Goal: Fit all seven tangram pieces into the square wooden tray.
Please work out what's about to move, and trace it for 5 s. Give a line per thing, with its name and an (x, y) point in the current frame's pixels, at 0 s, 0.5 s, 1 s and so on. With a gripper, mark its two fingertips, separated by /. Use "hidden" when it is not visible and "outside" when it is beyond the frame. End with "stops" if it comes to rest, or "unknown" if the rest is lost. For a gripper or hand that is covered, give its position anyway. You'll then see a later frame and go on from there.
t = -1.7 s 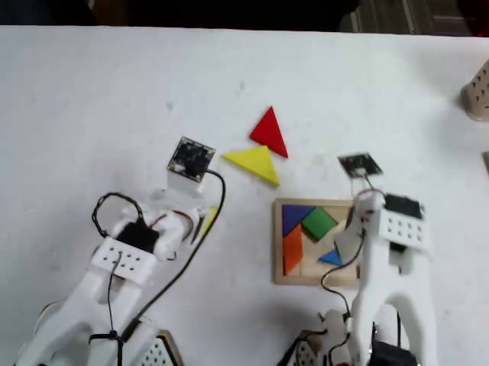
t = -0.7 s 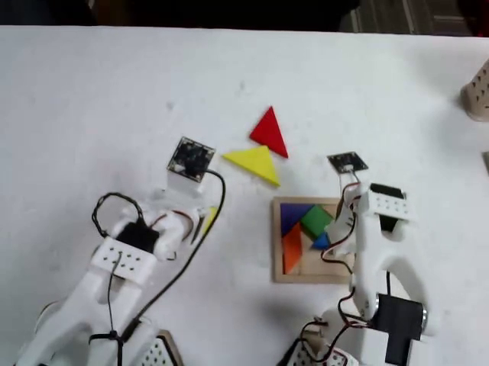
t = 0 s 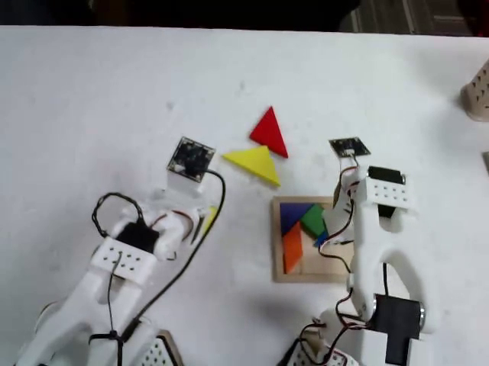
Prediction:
small blue triangle: (325, 240) (330, 242) (334, 248) (338, 258) (340, 266) (338, 265) (327, 262) (318, 260) (310, 257) (308, 250) (308, 240)
right gripper: (326, 230)/(334, 232) (321, 229)/(328, 229) (321, 234)/(329, 234) (326, 243)/(334, 243) (331, 252)/(339, 252) (339, 259)/(346, 260) (330, 256)/(337, 257) (321, 256)/(329, 256) (313, 257)/(320, 256) (309, 252)/(316, 250) (306, 246)/(313, 244)

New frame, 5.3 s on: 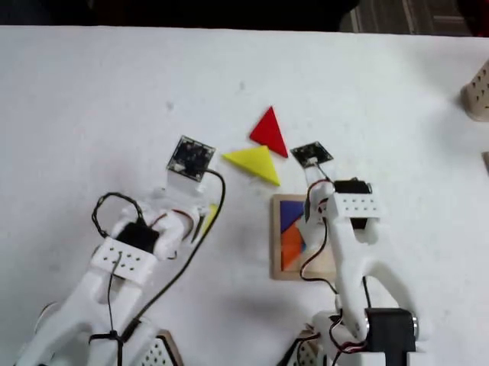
large yellow triangle: (255, 162) (255, 162) (255, 162) (255, 163) (247, 177) (232, 197) (214, 216) (195, 234) stops
large red triangle: (270, 134) (270, 134) (270, 134) (269, 135) (251, 145) (232, 156) (229, 158) (225, 160) stops
left gripper: (177, 195)/(213, 208) (133, 181)/(173, 187) (110, 181)/(151, 181) (103, 182)/(144, 180) (103, 182)/(144, 180) (105, 183)/(145, 181) (108, 183)/(150, 184) (112, 184)/(154, 186) (142, 194)/(181, 203) (164, 208)/(201, 219) (168, 220)/(211, 228)
right gripper: (305, 239)/(313, 238) (307, 198)/(317, 197) (292, 147)/(304, 147) (281, 126)/(292, 125) (262, 140)/(273, 137) (240, 165)/(250, 162) (225, 196)/(234, 191) (209, 226)/(218, 220) (225, 216)/(235, 211) (237, 208)/(247, 203) (239, 207)/(249, 202)

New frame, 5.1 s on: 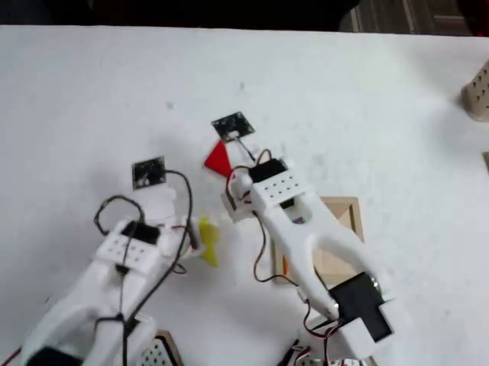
left gripper: (168, 222)/(212, 230) (168, 220)/(215, 213) (169, 221)/(204, 215) (170, 221)/(193, 217) (171, 216)/(204, 207) (176, 213)/(211, 206) (179, 217)/(221, 219) (184, 224)/(230, 223) (186, 226)/(224, 227) (187, 227)/(222, 230) (188, 227)/(223, 231)

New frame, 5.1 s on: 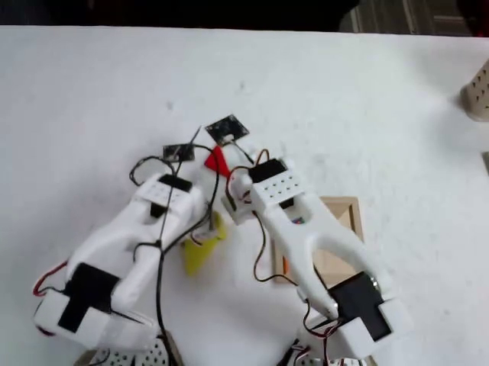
large yellow triangle: (198, 246) (189, 256) (184, 261) (183, 262) (183, 260) (184, 251) (187, 244) (190, 241) (187, 241) (184, 242) (182, 243)
left gripper: (189, 227)/(223, 232) (186, 235)/(211, 241) (183, 243)/(207, 252) (180, 252)/(208, 265) (178, 257)/(209, 272) (179, 244)/(209, 258) (182, 233)/(212, 243) (186, 225)/(218, 230) (187, 225)/(215, 230) (188, 226)/(212, 230) (179, 231)/(197, 247)
right gripper: (239, 208)/(248, 203) (240, 209)/(249, 204) (243, 214)/(252, 209) (248, 222)/(257, 217) (251, 228)/(261, 223) stops

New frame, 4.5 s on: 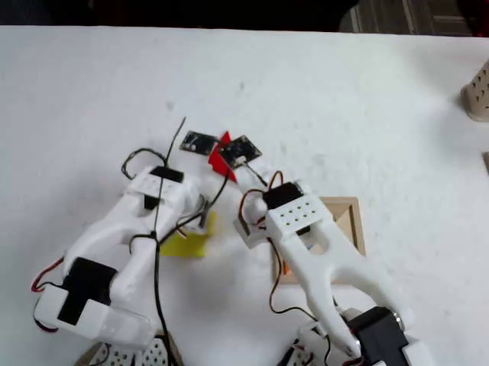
left gripper: (188, 226)/(212, 230) (179, 231)/(197, 247) (175, 236)/(189, 259) (178, 239)/(192, 262) (180, 242)/(194, 263) (179, 242)/(195, 264) (178, 243)/(195, 265) (181, 241)/(203, 258) (185, 236)/(215, 249) (189, 230)/(217, 249) (190, 229)/(217, 241)

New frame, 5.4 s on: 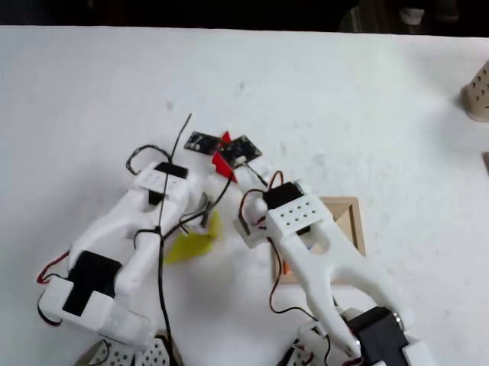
large yellow triangle: (190, 244) (180, 248) (179, 248) (181, 246) (183, 244) (184, 242) (180, 236) (176, 222) (189, 214) (208, 216) hidden
left gripper: (191, 227)/(216, 235) (177, 233)/(200, 252) (180, 239)/(202, 268) (183, 241)/(209, 264) (184, 240)/(198, 257) (185, 239)/(193, 251) (181, 234)/(188, 242) (173, 224)/(181, 228) (181, 221)/(189, 224) (227, 232)/(233, 238) (299, 252)/(302, 260)
right gripper: (251, 228)/(261, 223) (251, 228)/(261, 223) (251, 230)/(261, 224) (251, 230)/(261, 224) (251, 230)/(261, 224) (250, 230)/(259, 225) (248, 232)/(258, 226) (250, 231)/(260, 226) (293, 227)/(303, 224) (353, 222)/(364, 223) outside

